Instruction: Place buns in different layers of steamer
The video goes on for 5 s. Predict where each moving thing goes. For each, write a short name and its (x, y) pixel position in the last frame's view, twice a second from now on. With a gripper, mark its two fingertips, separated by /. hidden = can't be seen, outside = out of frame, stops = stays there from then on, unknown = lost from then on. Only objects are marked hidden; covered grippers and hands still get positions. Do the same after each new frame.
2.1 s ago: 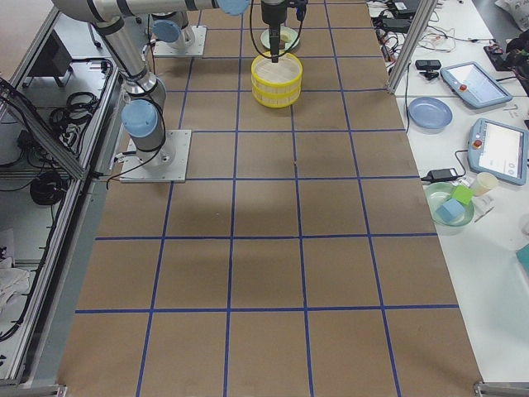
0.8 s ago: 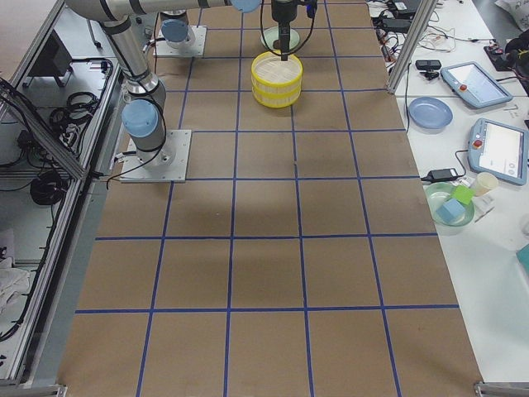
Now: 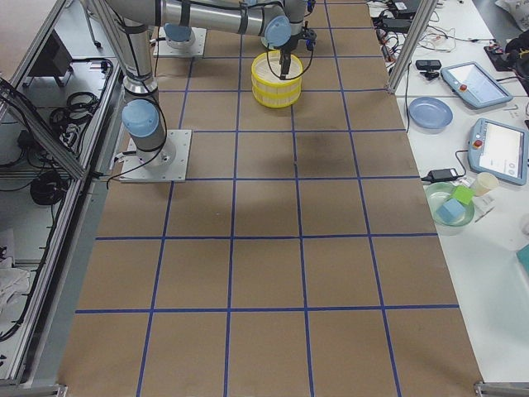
yellow steamer top layer: (277, 74) (277, 71) (278, 68) (279, 66) (274, 71) (269, 77) (264, 83) (264, 83) (264, 84) (269, 83) (276, 81)
robot's left gripper: (285, 27)/(285, 35) (282, 31)/(282, 40) (282, 34)/(281, 40) (286, 35)/(285, 36) (295, 22)/(294, 23) (291, 33)/(291, 34) (277, 57)/(278, 58) (266, 71)/(266, 74) (264, 66)/(266, 78) (271, 58)/(272, 70) (286, 34)/(284, 44)
robot's right gripper: (281, 66)/(282, 80) (276, 81)/(277, 93) (276, 88)/(276, 91) (278, 81)/(278, 82) (280, 76)/(281, 77) (274, 95)/(274, 96) (270, 102)/(270, 103) (269, 102)/(270, 104) (269, 102)/(269, 103) (270, 102)/(270, 103) (282, 97)/(283, 98)

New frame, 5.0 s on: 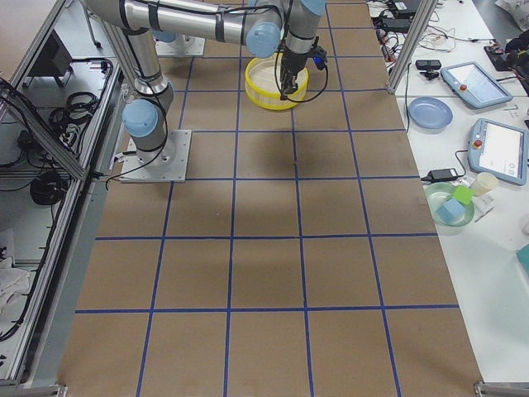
yellow steamer top layer: (276, 82) (275, 74) (274, 69) (275, 72) (277, 74) stops
robot's left gripper: (285, 35)/(284, 46) (281, 31)/(279, 41) (278, 34)/(276, 44) (278, 38)/(277, 48) (279, 39)/(278, 48) (278, 44)/(277, 49) (278, 46)/(278, 47) (283, 37)/(283, 37) (286, 22)/(286, 23) (282, 30)/(282, 31) (278, 53)/(278, 54)
robot's right gripper: (281, 99)/(282, 100) (282, 83)/(282, 84) (276, 82)/(276, 83) (279, 83)/(280, 84) (281, 85)/(282, 86) (280, 89)/(281, 90) (280, 90)/(280, 91) (283, 82)/(285, 90) (286, 49)/(288, 63) (282, 38)/(284, 52) (279, 46)/(283, 62)

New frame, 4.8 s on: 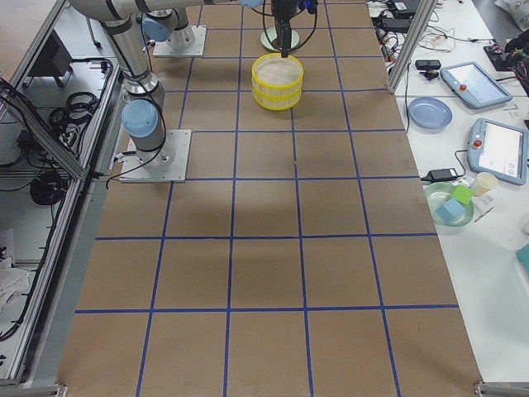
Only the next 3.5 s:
brown bun: hidden (277, 65) (277, 68) (277, 72) (277, 77) stops
robot's left gripper: (279, 44)/(279, 45) (277, 63)/(278, 65) (276, 64)/(278, 71) (277, 58)/(280, 68) (290, 34)/(292, 43) (286, 3)/(288, 12) outside outside

